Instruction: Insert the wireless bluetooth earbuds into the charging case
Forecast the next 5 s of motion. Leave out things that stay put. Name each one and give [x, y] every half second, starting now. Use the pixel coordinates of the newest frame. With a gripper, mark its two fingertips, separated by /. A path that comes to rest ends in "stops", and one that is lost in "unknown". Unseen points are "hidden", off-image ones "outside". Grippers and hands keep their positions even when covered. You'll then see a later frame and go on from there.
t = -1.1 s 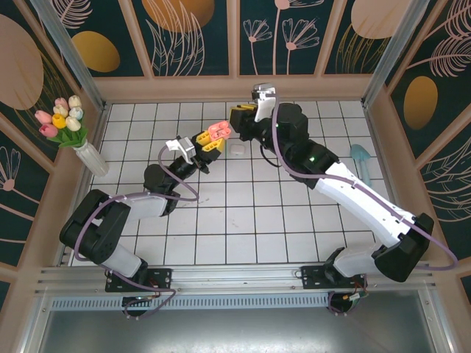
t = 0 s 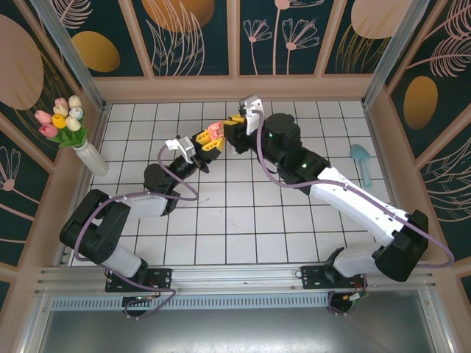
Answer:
pink earbud charging case: [219, 131] [219, 131] [219, 131] [219, 131] [219, 130] [219, 130] [219, 130] [219, 130] [221, 132] [224, 134] [229, 139]
robot's left gripper: [218, 133]/[222, 138] [218, 133]/[222, 138] [218, 133]/[222, 138] [218, 133]/[222, 138] [218, 133]/[222, 138] [218, 133]/[222, 137] [218, 133]/[221, 137] [218, 133]/[221, 137] [218, 133]/[222, 138] [223, 138]/[226, 143] [229, 140]/[232, 145]
robot's right gripper: [224, 123]/[229, 120] [221, 124]/[226, 122] [223, 124]/[227, 122] [225, 123]/[229, 121] [223, 125]/[227, 123] [221, 128]/[229, 124] [220, 128]/[232, 122] [218, 127]/[233, 120] [234, 95]/[249, 93] [229, 97]/[234, 97] [226, 127]/[229, 127]

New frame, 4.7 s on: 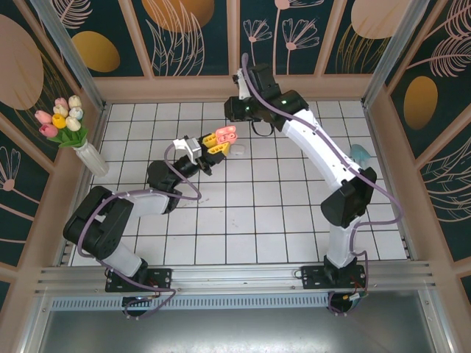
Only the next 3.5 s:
pink earbud charging case: [226, 135] [232, 141] [236, 152] [234, 171] [230, 175] stops
robot's left gripper: [224, 137]/[228, 142] [230, 138]/[233, 143] [235, 148]/[238, 149] [231, 175]/[233, 174] [201, 173]/[219, 164] [140, 158]/[168, 157] [126, 163]/[154, 161] [128, 159]/[154, 156]
robot's right gripper: [227, 111]/[230, 111] [241, 128]/[247, 128] [273, 162]/[280, 165] [278, 163]/[287, 168] [297, 149]/[319, 163] [327, 155]/[352, 167] [320, 164]/[345, 170] [320, 159]/[345, 164]

